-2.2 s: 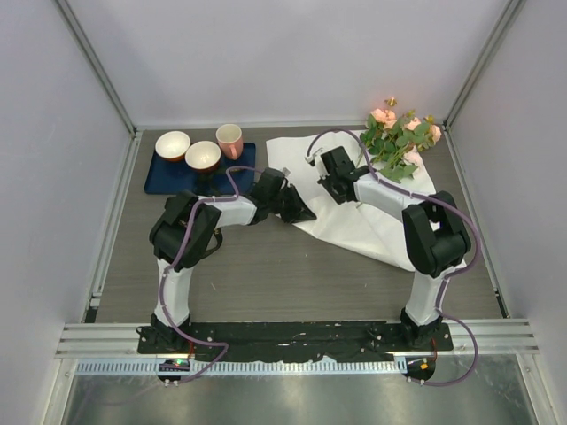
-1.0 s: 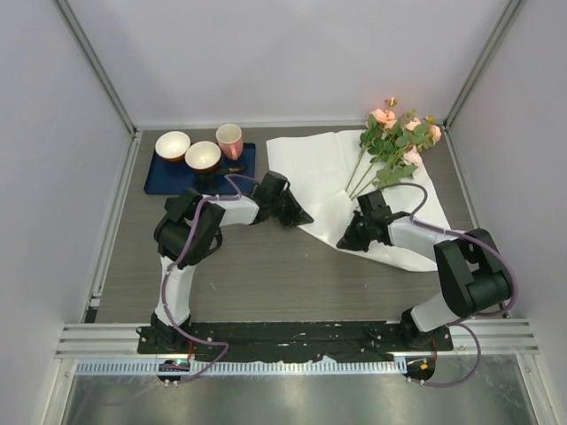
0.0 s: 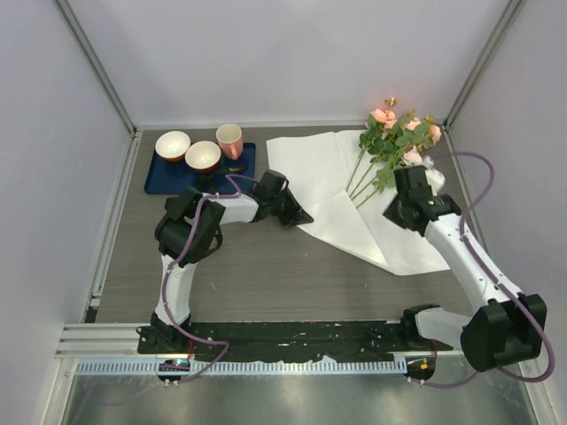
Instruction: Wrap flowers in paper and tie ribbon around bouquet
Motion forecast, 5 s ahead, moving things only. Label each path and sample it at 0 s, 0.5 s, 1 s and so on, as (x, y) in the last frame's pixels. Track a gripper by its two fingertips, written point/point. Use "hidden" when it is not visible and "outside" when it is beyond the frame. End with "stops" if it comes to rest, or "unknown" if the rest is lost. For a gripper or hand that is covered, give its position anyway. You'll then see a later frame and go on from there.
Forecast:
robot's left gripper: (311, 222)/(311, 222) (311, 222)/(311, 222) (311, 221)/(311, 221) (302, 225)/(303, 225) (297, 222)/(297, 222) (280, 215)/(280, 215) (268, 212)/(273, 209) (297, 220)/(297, 220) stops
robot's right gripper: (389, 217)/(394, 220) (339, 234)/(339, 234) (312, 225)/(312, 225) (312, 229)/(312, 229) (312, 229)/(312, 229) (313, 229)/(313, 229) (313, 228)/(313, 229) (314, 229)/(314, 229) (325, 235)/(325, 236) (340, 247)/(341, 247) (306, 223)/(306, 223)

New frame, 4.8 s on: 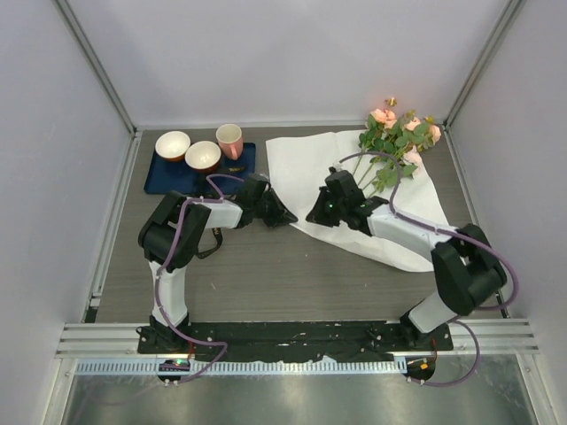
white wrapping paper: (359, 195) (359, 195) (359, 195) (359, 195) (359, 195) (359, 195) (359, 195) (360, 195) (363, 196) (367, 196) (374, 198)
robot's left gripper: (296, 220)/(296, 220) (296, 220)/(296, 220) (277, 229)/(290, 216) (278, 223)/(283, 211) (277, 216)/(278, 215) (294, 209)/(294, 209) (276, 219)/(282, 209) (286, 215)/(287, 212) (294, 214)/(294, 214) (306, 211)/(306, 211) (307, 208)/(307, 208)
robot's right gripper: (309, 219)/(309, 219) (307, 226)/(307, 226) (307, 228)/(307, 228) (307, 228)/(307, 228) (307, 228)/(308, 228) (308, 229)/(308, 229) (308, 229)/(308, 229) (309, 228)/(309, 228) (310, 229)/(310, 229) (313, 233)/(313, 233) (316, 234)/(316, 234)

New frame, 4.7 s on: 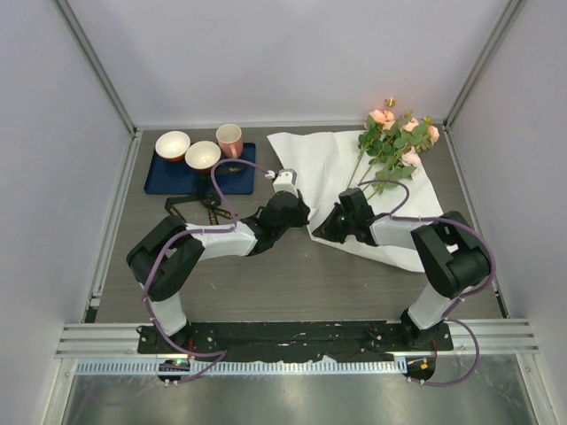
white wrapping paper: (369, 197) (380, 200) (391, 203) (396, 207) stops
robot's left gripper: (308, 208)/(308, 208) (311, 213)/(311, 213) (332, 222)/(332, 222) (349, 235)/(349, 235) (352, 239)/(352, 239) (354, 242)/(368, 253) (339, 234)/(342, 234) (341, 240)/(343, 240) (342, 241)/(342, 241) (345, 235)/(348, 234) (350, 214)/(350, 213)
robot's right gripper: (314, 234)/(314, 234) (321, 234)/(321, 234) (337, 229)/(337, 229) (367, 215)/(381, 228) (364, 218)/(379, 230) (374, 222)/(374, 222) (378, 223)/(378, 223) (384, 229)/(390, 233) (353, 230)/(355, 231) (357, 251)/(357, 251) (356, 246)/(356, 246)

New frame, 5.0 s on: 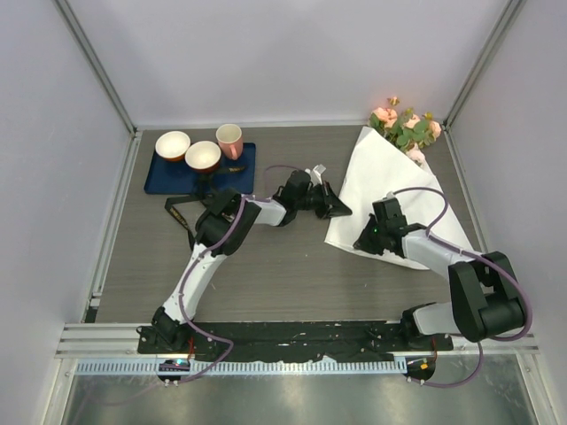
robot's left gripper: (350, 212)/(350, 212) (344, 208)/(344, 208) (345, 207)/(346, 205) (339, 193)/(339, 193) (342, 180)/(342, 180) (344, 168)/(344, 168) (339, 160)/(339, 159) (343, 183)/(344, 183) (344, 233)/(344, 233) (361, 235)/(362, 235) (361, 241)/(361, 241)
robot's right gripper: (356, 246)/(356, 246) (345, 223)/(346, 224) (343, 238)/(343, 238) (343, 238)/(343, 238) (343, 237)/(343, 237) (344, 237)/(344, 237) (344, 237)/(344, 237) (348, 236)/(348, 236) (360, 237)/(360, 237) (367, 243)/(367, 243) (382, 235)/(392, 249)

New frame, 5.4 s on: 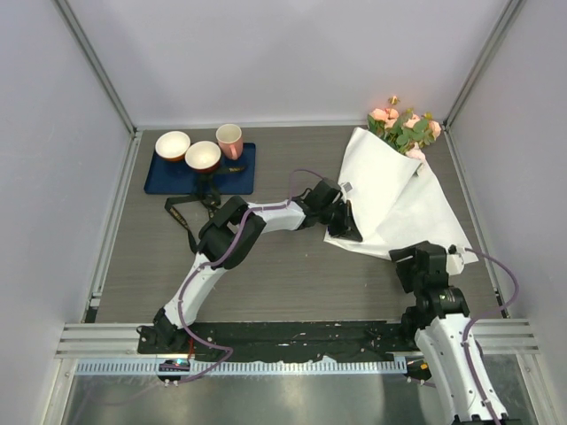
white wrapping paper: (392, 205) (394, 204) (391, 199) (386, 191) (389, 195) (393, 201) (394, 203) (388, 194) (380, 187) (374, 184) (370, 183)
robot's left gripper: (361, 241)/(361, 241) (361, 241)/(361, 241) (361, 241)/(361, 241) (361, 241)/(361, 241) (360, 241)/(360, 241) (360, 241)/(360, 241) (360, 240)/(360, 240) (360, 241)/(360, 241) (360, 241)/(360, 241) (353, 239)/(353, 239) (341, 242)/(343, 241)
robot's right gripper: (391, 253)/(398, 272) (403, 255)/(405, 265) (412, 252)/(412, 252) (386, 223)/(386, 223) (351, 214)/(353, 215) (394, 244)/(407, 267) (401, 247)/(407, 263) (406, 241)/(406, 241) (352, 214)/(352, 214) (348, 217)/(349, 217) (346, 217)/(346, 217)

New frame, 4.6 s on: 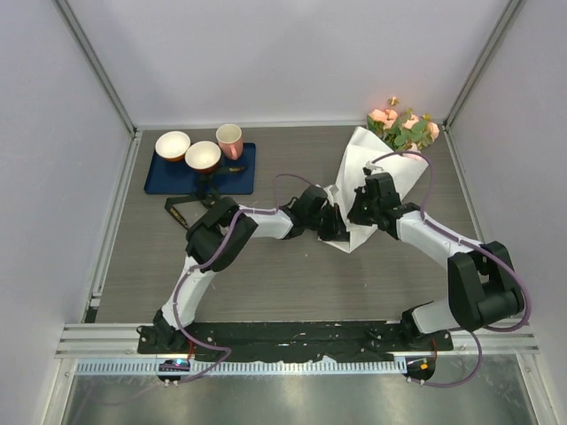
robot's left gripper: (351, 239)/(351, 239) (336, 243)/(340, 242) (318, 216)/(324, 215) (317, 226)/(324, 224) (325, 201)/(332, 195) (332, 194)/(333, 193) (343, 181)/(343, 181) (354, 172)/(354, 172) (353, 178)/(353, 178) (350, 178)/(350, 178) (333, 178)/(344, 172)
robot's right gripper: (350, 216)/(350, 216) (344, 217)/(344, 217) (337, 212)/(339, 213) (331, 206)/(342, 212) (329, 202)/(340, 210) (330, 208)/(341, 215) (331, 213)/(340, 220) (330, 213)/(338, 219) (330, 216)/(337, 221) (334, 208)/(337, 210) (335, 213)/(337, 215)

